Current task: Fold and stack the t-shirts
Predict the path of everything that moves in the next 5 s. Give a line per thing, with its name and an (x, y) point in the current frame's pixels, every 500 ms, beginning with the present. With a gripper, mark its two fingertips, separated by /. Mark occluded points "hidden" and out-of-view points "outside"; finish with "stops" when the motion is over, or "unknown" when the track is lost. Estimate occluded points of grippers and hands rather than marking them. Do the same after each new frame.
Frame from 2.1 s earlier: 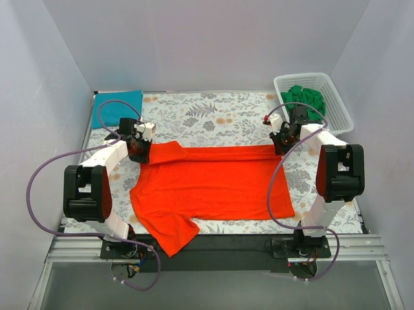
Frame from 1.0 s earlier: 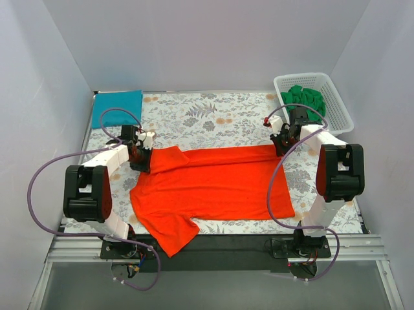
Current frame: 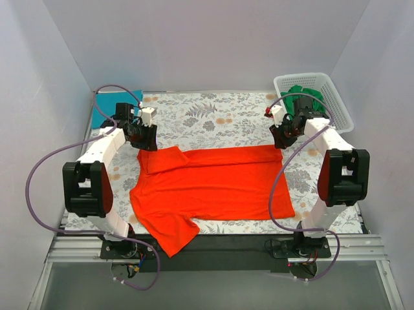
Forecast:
robot's left gripper: (154, 151)/(160, 148) (154, 155)/(160, 152) (152, 154)/(158, 151) (137, 144)/(141, 141) (139, 150)/(142, 148) (143, 152)/(146, 149) (145, 150)/(145, 150) (144, 150)/(144, 150) (137, 147)/(137, 146) (135, 139)/(141, 135) (146, 143)/(153, 137)
robot's right gripper: (276, 146)/(279, 144) (274, 158)/(276, 156) (274, 165)/(276, 163) (272, 138)/(272, 138) (272, 142)/(272, 142) (268, 148)/(268, 147) (272, 145)/(272, 145) (271, 151)/(271, 151) (268, 143)/(268, 143) (263, 142)/(267, 140) (263, 148)/(268, 144)

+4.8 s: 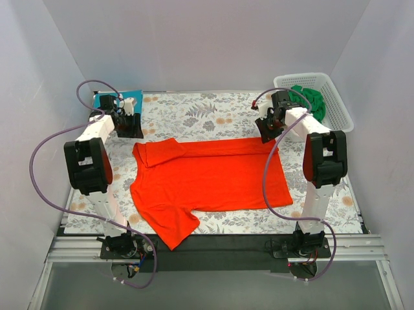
robot's left gripper: (140, 139)/(146, 134) (150, 146)/(156, 141) (155, 145)/(155, 145) (158, 157)/(158, 157) (155, 188)/(159, 188) (169, 160)/(177, 156) (172, 154)/(180, 149) (174, 156)/(180, 152) (179, 158)/(180, 158) (182, 177)/(190, 175) (170, 181)/(177, 180)
robot's right gripper: (263, 141)/(267, 139) (263, 148)/(268, 145) (267, 151)/(271, 148) (273, 150)/(277, 147) (274, 150)/(278, 147) (273, 150)/(279, 146) (273, 152)/(276, 150) (275, 155)/(275, 155) (275, 155)/(276, 154) (275, 156)/(277, 154) (257, 147)/(259, 145)

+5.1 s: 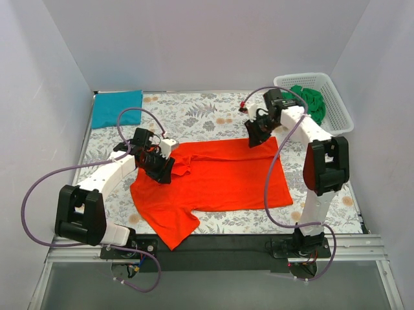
robot's left gripper: (167, 183)/(174, 182) (162, 183)/(168, 182) (162, 185)/(166, 185) (161, 187)/(165, 186) (162, 187)/(162, 187) (160, 189)/(160, 189) (155, 177)/(161, 176) (150, 143)/(153, 140) (141, 144)/(146, 136) (145, 149)/(150, 140) (148, 147)/(151, 137)
robot's right gripper: (249, 146)/(251, 144) (206, 162)/(208, 160) (191, 170)/(195, 168) (185, 173)/(190, 171) (186, 172)/(186, 172) (188, 175)/(188, 175) (191, 174)/(195, 172) (242, 136)/(244, 135) (256, 148)/(258, 147) (257, 148)/(259, 147) (260, 143)/(262, 142)

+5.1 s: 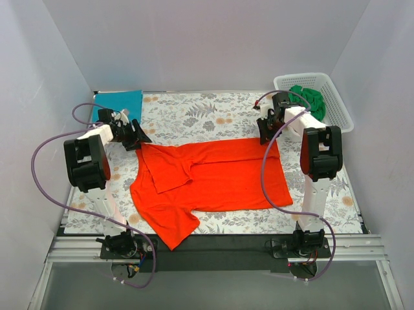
red t-shirt: (205, 182) (201, 180) (197, 170) stops
robot's left gripper: (148, 147)/(151, 137) (135, 146)/(137, 136) (136, 133)/(138, 127) (134, 134)/(137, 128) (143, 143)/(146, 138) (142, 142)/(145, 139) (150, 145)/(153, 142) (149, 165)/(156, 160) (154, 165)/(157, 161) (161, 163)/(161, 163) (159, 166)/(162, 163)
robot's right gripper: (261, 143)/(262, 142) (266, 141)/(268, 140) (264, 134)/(267, 133) (255, 132)/(259, 130) (253, 131)/(257, 130) (253, 132)/(257, 131) stops

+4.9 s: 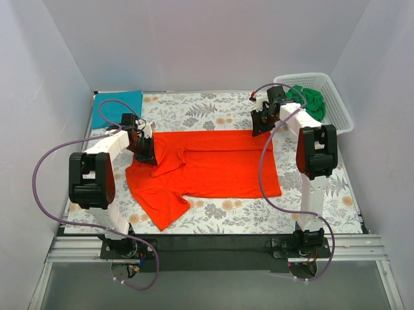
red t-shirt: (197, 170) (197, 170) (197, 170) (197, 170) (197, 170) (197, 170) (197, 167) (198, 158) stops
robot's left gripper: (161, 164)/(161, 164) (161, 158)/(165, 154) (183, 162)/(190, 159) (187, 161)/(187, 161) (193, 160)/(195, 159) (161, 135)/(167, 130) (147, 144)/(148, 143) (146, 136)/(154, 127) (146, 159)/(158, 153) (147, 179)/(158, 176) (149, 187)/(159, 187)
robot's right gripper: (253, 135)/(256, 134) (253, 136)/(256, 135) (253, 139)/(256, 138) (253, 139)/(257, 138) (253, 139)/(257, 138) (253, 138)/(255, 137) (258, 137)/(259, 137) (251, 128)/(262, 123) (259, 156)/(265, 147) (268, 182)/(271, 176) (272, 182)/(272, 181)

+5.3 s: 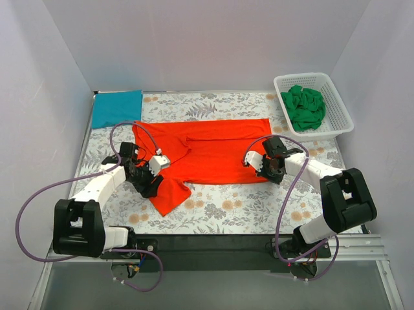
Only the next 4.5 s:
red t-shirt: (198, 158) (199, 158) (199, 160) (201, 156) (202, 149) (202, 147) stops
robot's left gripper: (152, 196)/(160, 197) (152, 199)/(154, 200) (149, 200)/(149, 200) (151, 179)/(151, 179) (151, 161)/(151, 161) (151, 154)/(151, 154) (152, 152)/(152, 152) (152, 150)/(152, 150) (154, 148)/(154, 148) (133, 149)/(142, 147)
robot's right gripper: (273, 179)/(273, 179) (273, 179)/(273, 179) (275, 177)/(275, 177) (275, 165)/(275, 165) (275, 151)/(275, 151) (273, 144)/(273, 144) (271, 139)/(271, 139) (270, 140)/(270, 140) (269, 140)/(269, 140) (268, 141)/(274, 134)

